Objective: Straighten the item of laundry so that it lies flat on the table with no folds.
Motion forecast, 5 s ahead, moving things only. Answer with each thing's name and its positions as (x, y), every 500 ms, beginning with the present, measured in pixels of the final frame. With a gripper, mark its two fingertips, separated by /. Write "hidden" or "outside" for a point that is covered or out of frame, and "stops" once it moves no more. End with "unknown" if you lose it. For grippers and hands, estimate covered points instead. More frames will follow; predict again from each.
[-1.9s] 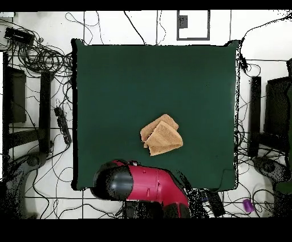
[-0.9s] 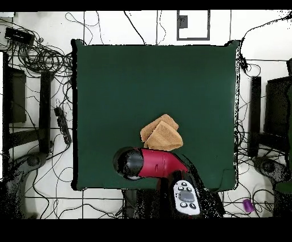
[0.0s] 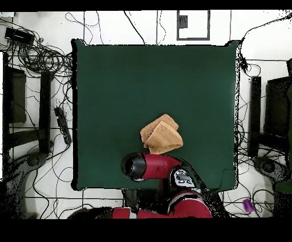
gripper: (136, 165)/(144, 164) (139, 167)/(147, 166) (145, 169)/(154, 168) (147, 168)/(156, 168) (148, 166)/(156, 165) (150, 162)/(158, 161) (150, 162)/(158, 161) (150, 162)/(158, 161) (150, 163)/(159, 163) (153, 161)/(162, 161) (157, 152)/(166, 151)

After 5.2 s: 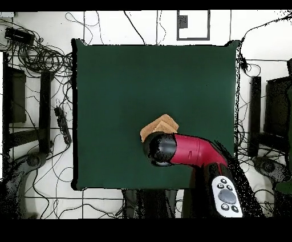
gripper: (157, 149)/(167, 148) (156, 139)/(165, 139) (157, 132)/(167, 132) (157, 128)/(166, 128) (155, 130)/(163, 129) (155, 129)/(164, 129) (155, 129)/(164, 129) (155, 129)/(163, 129) (155, 129)/(163, 129) (158, 128)/(161, 128) (160, 128)/(160, 128)

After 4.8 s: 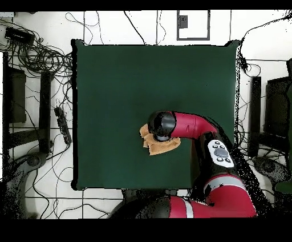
orange towel: (160, 134) (160, 134) (160, 134) (161, 134) (162, 135) (162, 136) (163, 137) (159, 137) (150, 136) (146, 136) (147, 138)
gripper: (160, 128)/(160, 128) (160, 128)/(160, 128) (160, 128)/(160, 128) (161, 126)/(161, 126) (163, 122)/(163, 122) (166, 123)/(166, 123) (166, 125)/(166, 125) (159, 128)/(159, 128) (154, 133)/(154, 133) (150, 137)/(150, 137) (156, 140)/(156, 140)

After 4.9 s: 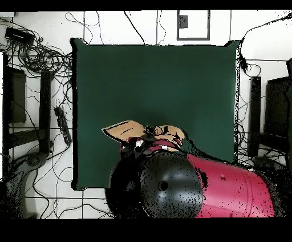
orange towel: (147, 137) (148, 139) (149, 148) (149, 162) (148, 168) (148, 156) (159, 140) (162, 139) (160, 142) stops
gripper: (157, 141)/(157, 141) (158, 146)/(158, 146) (158, 162)/(158, 162) (160, 181)/(160, 181) (157, 178)/(157, 178) (164, 158)/(164, 158) (170, 154)/(170, 154) (161, 161)/(161, 161) (149, 168)/(149, 168) (150, 162)/(150, 162) (152, 162)/(152, 162)

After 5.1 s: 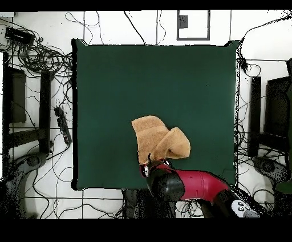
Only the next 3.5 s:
orange towel: (159, 142) (160, 141) (162, 140) (164, 139) (165, 136) (167, 133) (169, 131) (171, 130)
gripper: (151, 162)/(151, 162) (155, 161)/(155, 161) (160, 158)/(160, 158) (165, 152)/(165, 152) (169, 139)/(169, 139) (170, 130)/(170, 130) (175, 121)/(175, 121) (178, 115)/(178, 115)

